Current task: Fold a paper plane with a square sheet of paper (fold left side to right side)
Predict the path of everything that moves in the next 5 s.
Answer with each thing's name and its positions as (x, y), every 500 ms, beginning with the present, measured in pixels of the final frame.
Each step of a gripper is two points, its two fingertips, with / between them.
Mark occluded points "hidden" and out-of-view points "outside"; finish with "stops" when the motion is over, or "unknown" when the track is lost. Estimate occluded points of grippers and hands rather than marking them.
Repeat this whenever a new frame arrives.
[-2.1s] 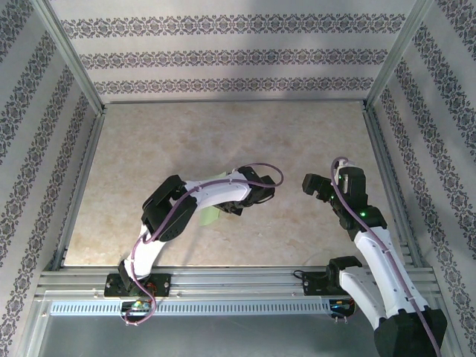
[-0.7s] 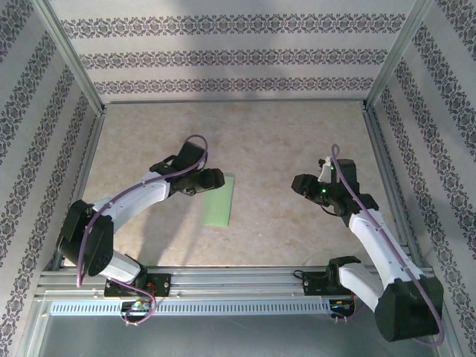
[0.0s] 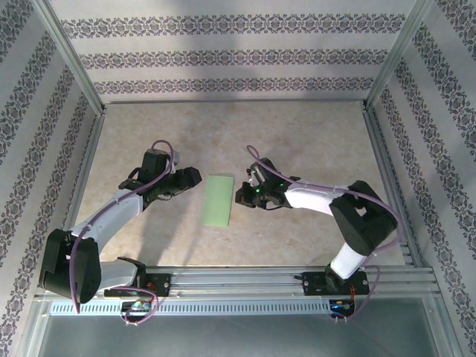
light green paper sheet: (218, 200) (220, 201) (222, 202) (229, 202) stops
robot's left gripper: (189, 183)/(200, 178) (189, 184)/(200, 179) (195, 190)/(204, 187) (209, 209)/(217, 206) (211, 208)/(219, 205) (213, 207)/(219, 205) (215, 208)/(220, 206) (217, 205)/(224, 203) (220, 203)/(223, 201) stops
robot's right gripper: (236, 200)/(237, 200) (229, 199)/(229, 199) (233, 201)/(233, 201) (241, 201)/(241, 201) (241, 201)/(241, 201) (241, 201)/(241, 201) (241, 201)/(241, 201) (241, 201)/(241, 201) (241, 201)/(241, 201) (243, 192)/(248, 192) (235, 219)/(245, 209)

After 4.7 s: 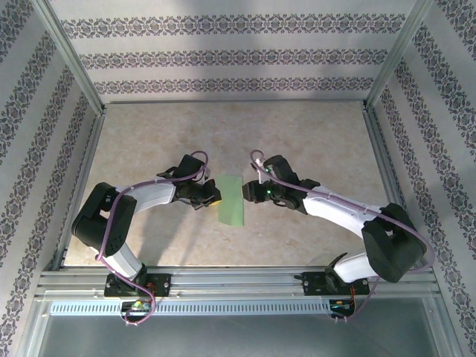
robot's left gripper: (221, 200)/(221, 200) (221, 203)/(222, 202) (221, 203)/(222, 202) (221, 203)/(222, 202) (209, 200)/(215, 196) (223, 188)/(224, 188) (229, 194)/(230, 194) stops
robot's right gripper: (244, 191)/(250, 189) (230, 228)/(240, 214) (222, 231)/(231, 216) (224, 220)/(224, 220) (229, 221)/(229, 220) (227, 223)/(227, 223) (227, 224)/(227, 224) (231, 217)/(231, 217) (240, 212)/(240, 212) stops

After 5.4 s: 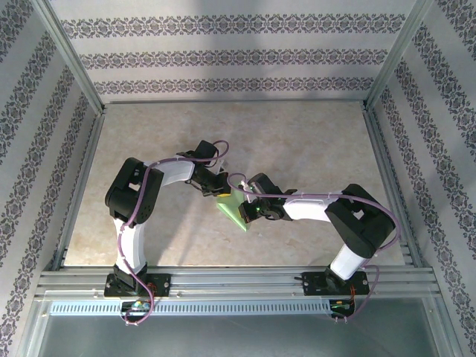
robot's left gripper: (230, 195)/(230, 195) (228, 189)/(230, 189) (217, 190)/(217, 190) (228, 203)/(228, 203) (230, 207)/(230, 207) (228, 209)/(229, 209) stops
robot's right gripper: (241, 211)/(241, 211) (239, 211)/(239, 211) (238, 211)/(239, 211) (238, 211)/(239, 211) (238, 211)/(239, 211) (238, 211)/(239, 211) (238, 211)/(239, 211) (241, 206)/(247, 205) (238, 214)/(238, 214) (234, 223)/(234, 223) (235, 226)/(236, 226)

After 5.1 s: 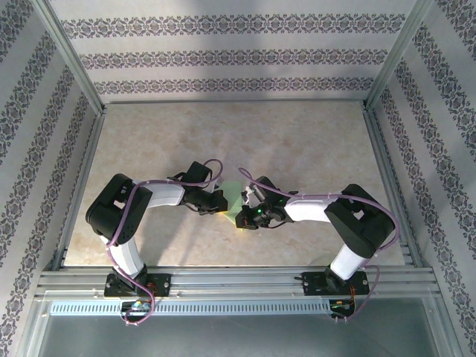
robot's right gripper: (236, 226)/(236, 226) (237, 227)/(237, 227) (237, 228)/(238, 228) (246, 237)/(246, 237) (236, 226)/(237, 226) stops

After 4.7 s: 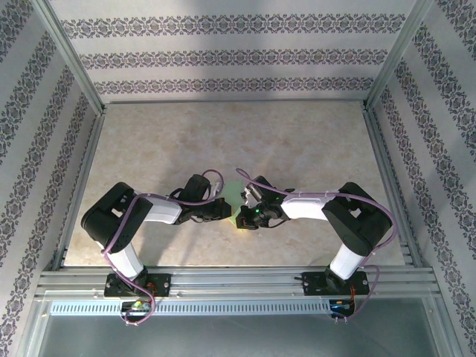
robot's left gripper: (233, 214)/(233, 214) (231, 212)/(231, 212) (219, 201)/(219, 201) (211, 190)/(211, 190) (223, 211)/(224, 211) stops
robot's right gripper: (238, 227)/(238, 227) (239, 227)/(239, 227) (239, 227)/(239, 227) (239, 227)/(239, 227) (239, 227)/(239, 227) (239, 227)/(239, 227) (241, 227)/(241, 227) (229, 219)/(229, 219) (228, 219)/(228, 219) (231, 219)/(231, 219) (242, 224)/(242, 224)

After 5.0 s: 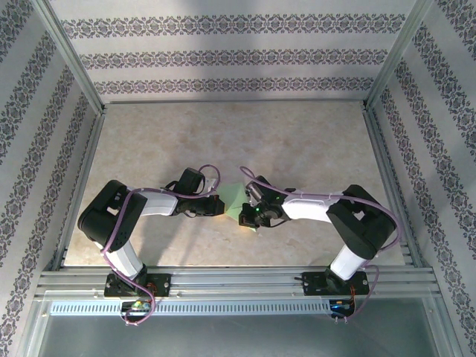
light green paper sheet: (235, 203) (243, 206) (245, 206) (245, 206) (246, 206) (247, 206) (247, 206) (247, 206) (242, 204) stops
robot's left gripper: (225, 211)/(225, 211) (225, 211)/(226, 211) (239, 207)/(239, 207) (244, 213)/(244, 213) (243, 215)/(243, 216) (243, 215)/(243, 215) (243, 215)/(243, 215) (242, 213)/(243, 213) (228, 196)/(236, 200) (210, 198)/(219, 197) (214, 198)/(223, 196)
robot's right gripper: (241, 224)/(242, 224) (251, 227)/(251, 228) (251, 228)/(251, 228) (250, 228)/(251, 228) (250, 228)/(251, 228) (254, 228)/(254, 228) (265, 230)/(265, 230) (277, 230)/(277, 230) (260, 211)/(267, 212) (250, 205)/(257, 205) (251, 205)/(252, 205)

